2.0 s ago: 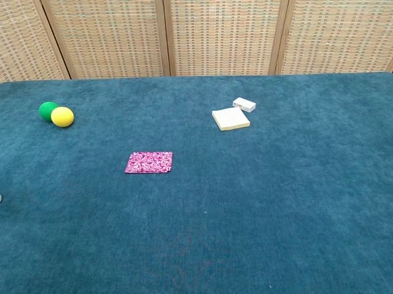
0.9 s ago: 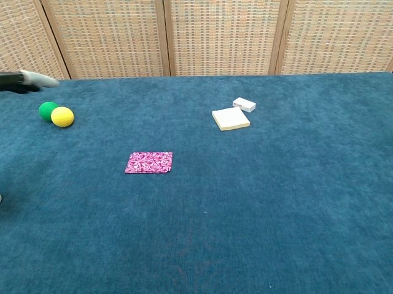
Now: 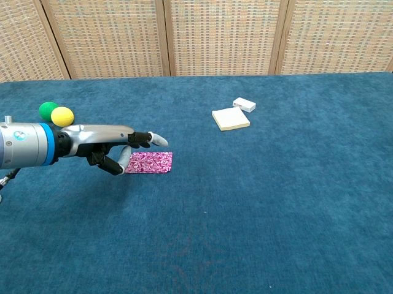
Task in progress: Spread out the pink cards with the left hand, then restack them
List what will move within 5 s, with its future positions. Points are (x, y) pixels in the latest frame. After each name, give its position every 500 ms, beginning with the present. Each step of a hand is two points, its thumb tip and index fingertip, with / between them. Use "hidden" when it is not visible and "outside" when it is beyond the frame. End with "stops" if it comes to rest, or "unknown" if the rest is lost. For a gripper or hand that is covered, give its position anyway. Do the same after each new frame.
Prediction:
pink patterned card: (149, 162) (149, 162) (147, 168) (145, 177) (144, 180) (144, 181) (144, 180) (145, 192) (145, 198) stops
left robot hand: (128, 147)/(168, 145) (130, 160)/(168, 159) (125, 170)/(164, 171) (120, 182)/(162, 186) (117, 196)/(162, 201) (123, 175)/(169, 178) (125, 181)/(166, 183) (123, 192)/(168, 195) (129, 169)/(174, 169) (139, 159)/(179, 159) (131, 167)/(169, 167)

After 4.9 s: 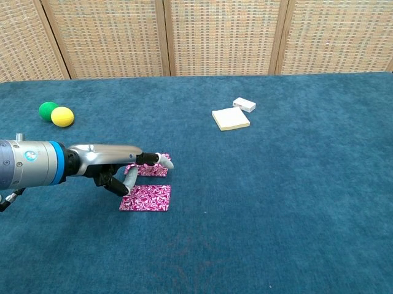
pink patterned card: (147, 165) (131, 160) (108, 156) (95, 154) (87, 153) stops
left robot hand: (134, 168)/(173, 167) (119, 165)/(155, 165) (95, 160)/(131, 160) (87, 162)/(118, 129) (93, 161)/(119, 115) (127, 163)/(144, 134) (138, 169)/(152, 145) (139, 174)/(152, 151) (140, 176)/(151, 153) (140, 176)/(150, 153) (139, 172)/(149, 151)

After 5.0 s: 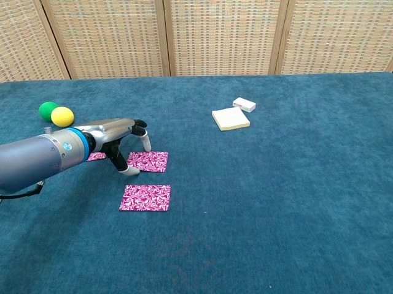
pink patterned card: (147, 161) (146, 157) (143, 161) (144, 169) (145, 190) (143, 195) (142, 200) (144, 196) stops
left robot hand: (139, 172)/(149, 151) (138, 168)/(147, 147) (136, 168)/(142, 153) (135, 177)/(144, 159) (133, 197)/(145, 176) (131, 210)/(147, 181) (131, 212)/(140, 186) (133, 205)/(149, 178) (121, 184)/(139, 151) (96, 165)/(111, 131) (81, 164)/(92, 134)

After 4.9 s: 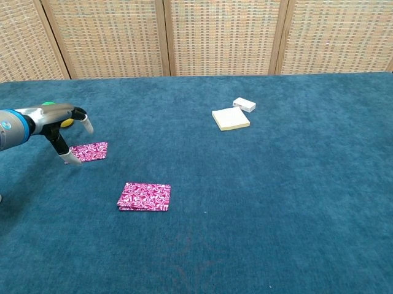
pink patterned card: (87, 153) (86, 154) (86, 155) (86, 155) (89, 149) (101, 148) (120, 161) (134, 175) (143, 185) (147, 192) (149, 195)
left robot hand: (81, 164)/(92, 133) (82, 165)/(90, 140) (84, 167)/(89, 145) (84, 166)/(89, 146) (85, 160)/(90, 141) (96, 159)/(102, 140) (114, 173)/(122, 152) (128, 188)/(138, 164) (136, 198)/(147, 173) (138, 205)/(150, 179) (139, 206)/(154, 179)

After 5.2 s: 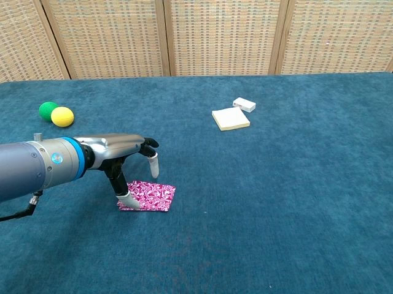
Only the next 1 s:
left robot hand: (139, 206)/(155, 178) (128, 171)/(154, 109) outside

